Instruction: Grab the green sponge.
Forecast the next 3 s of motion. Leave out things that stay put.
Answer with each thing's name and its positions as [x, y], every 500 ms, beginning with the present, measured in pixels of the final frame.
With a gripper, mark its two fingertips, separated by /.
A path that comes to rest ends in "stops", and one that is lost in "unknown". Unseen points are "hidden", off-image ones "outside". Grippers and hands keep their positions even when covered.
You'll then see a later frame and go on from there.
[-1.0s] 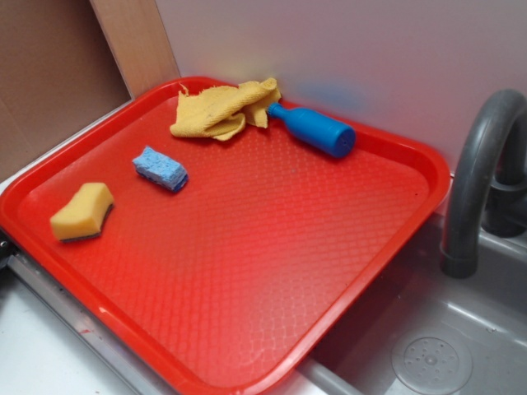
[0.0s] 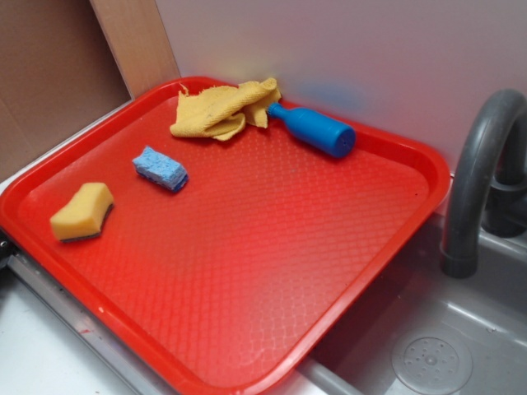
yellow sponge with dark green pad: [82, 212] [82, 212] [82, 212] [82, 212] [82, 212] [77, 221] [40, 154]
black robot gripper: outside outside outside [9, 151]/[40, 158] [54, 192]/[94, 203] [61, 216]/[92, 235] [28, 159]/[47, 178]

